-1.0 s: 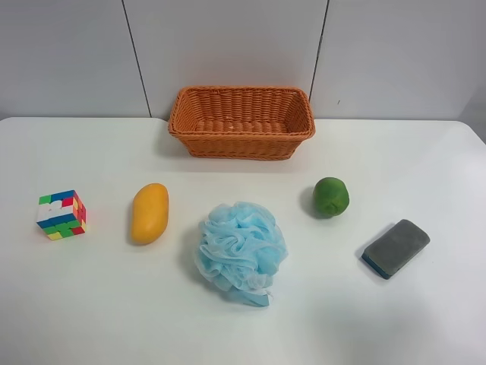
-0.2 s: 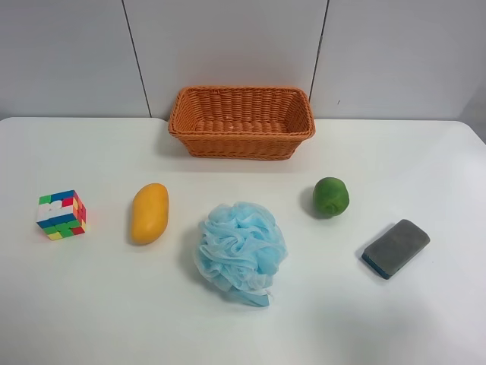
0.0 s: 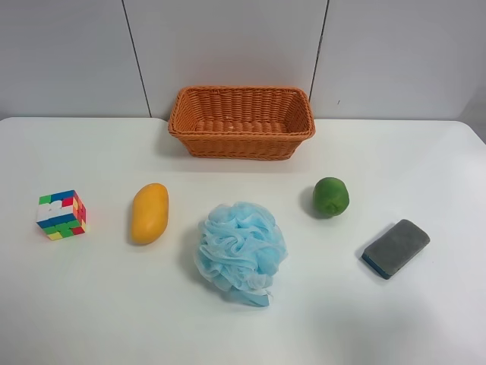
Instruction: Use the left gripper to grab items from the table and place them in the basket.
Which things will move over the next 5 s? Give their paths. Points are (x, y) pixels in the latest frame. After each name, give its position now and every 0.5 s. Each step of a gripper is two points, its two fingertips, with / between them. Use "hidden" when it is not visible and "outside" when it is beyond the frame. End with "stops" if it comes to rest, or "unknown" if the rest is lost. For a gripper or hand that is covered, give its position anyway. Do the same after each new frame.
yellow mango: (150, 214) (150, 214) (150, 214) (150, 214) (150, 214) (150, 214) (150, 214) (148, 210) (147, 205) (145, 192) (146, 127)
black robot gripper: outside outside outside (8, 134)/(87, 138) (59, 161)/(131, 164) (100, 191)/(164, 190) (121, 211)/(180, 209) (125, 210)/(179, 209) (127, 206)/(173, 206) (128, 195)/(167, 195) (128, 129)/(171, 129)

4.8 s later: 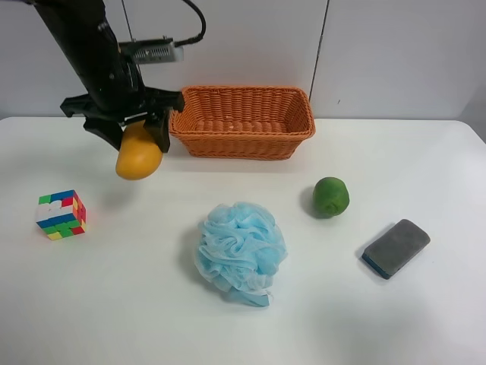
yellow mango: (141, 149) (157, 79) (198, 73) (227, 90) (234, 116) (236, 121) stops
black robot gripper: (123, 151)/(166, 151) (139, 82)/(182, 81) (183, 74)/(219, 70) (213, 88)/(244, 83) (218, 113)/(252, 109) (201, 106)/(245, 99) (183, 92)/(231, 83) outside outside outside outside

